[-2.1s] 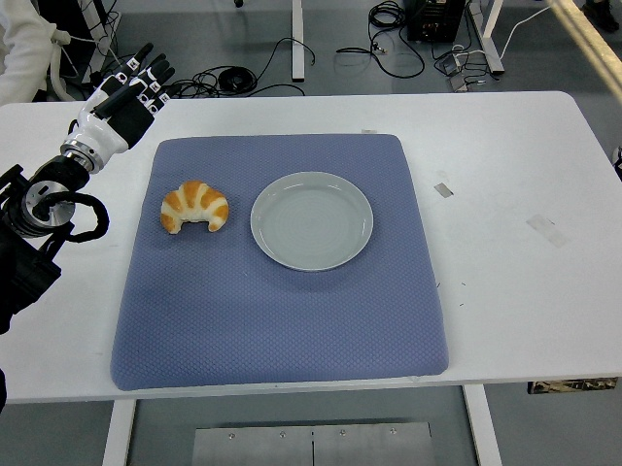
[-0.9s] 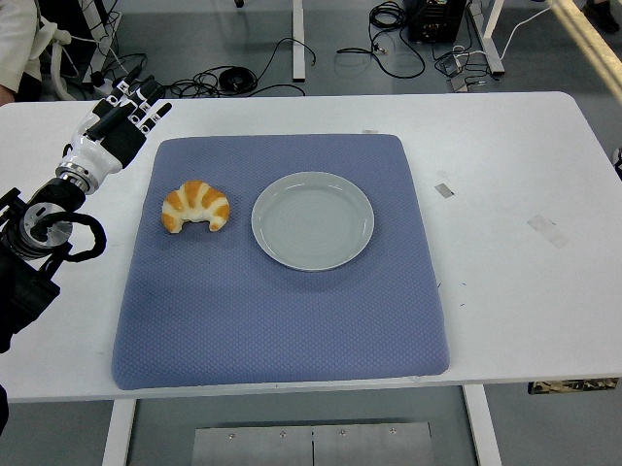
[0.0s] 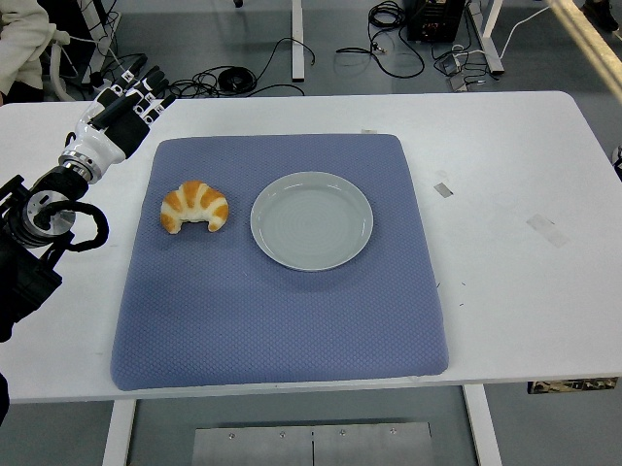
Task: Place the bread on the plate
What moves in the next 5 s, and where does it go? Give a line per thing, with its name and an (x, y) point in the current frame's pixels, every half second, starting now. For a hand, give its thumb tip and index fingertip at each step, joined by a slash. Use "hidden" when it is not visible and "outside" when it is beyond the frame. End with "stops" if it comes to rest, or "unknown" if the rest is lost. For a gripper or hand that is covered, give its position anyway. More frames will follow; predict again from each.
black and white robot hand: (162, 73)/(146, 57) (177, 88)/(157, 68) (175, 78)/(157, 59) (178, 81)/(153, 59) (193, 91)/(170, 58) (215, 119)/(200, 68) (212, 159)/(210, 104) (196, 164)/(204, 106) (200, 178)/(212, 120) (186, 185)/(199, 128) (181, 184)/(189, 126)

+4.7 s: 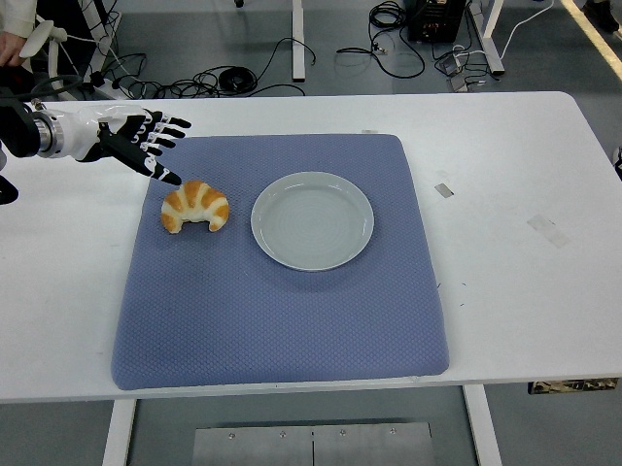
black and white robot hand: (180, 183)/(191, 125) (182, 184)/(189, 127) (180, 200)/(192, 145) (170, 194)/(180, 140) (188, 203)/(197, 148) (200, 213)/(211, 157) (196, 219)/(210, 166) (198, 214)/(212, 174) (197, 209)/(211, 183) (199, 207)/(209, 191) (202, 194)/(210, 181)

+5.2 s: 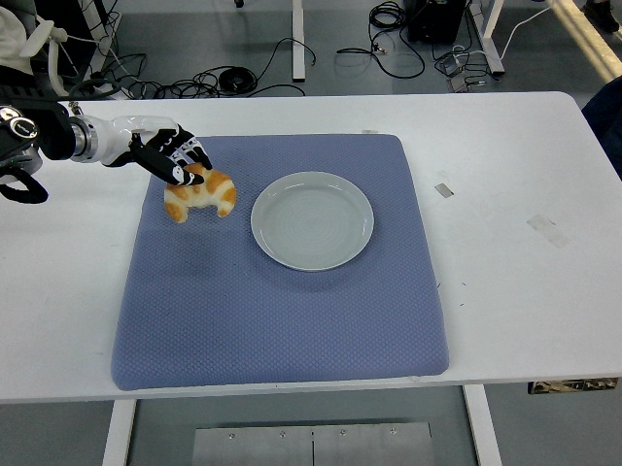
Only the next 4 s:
croissant: (199, 191) (254, 194) (278, 197) (295, 201) (298, 208) (300, 206) (306, 205) stops
black and white robot hand: (203, 181)/(211, 168) (258, 184)/(267, 171) (282, 188)/(289, 175) (299, 191)/(307, 178) (302, 197)/(310, 184) (304, 197)/(311, 177) (307, 201)/(315, 155) (305, 189)/(306, 131) (300, 153)/(288, 100)

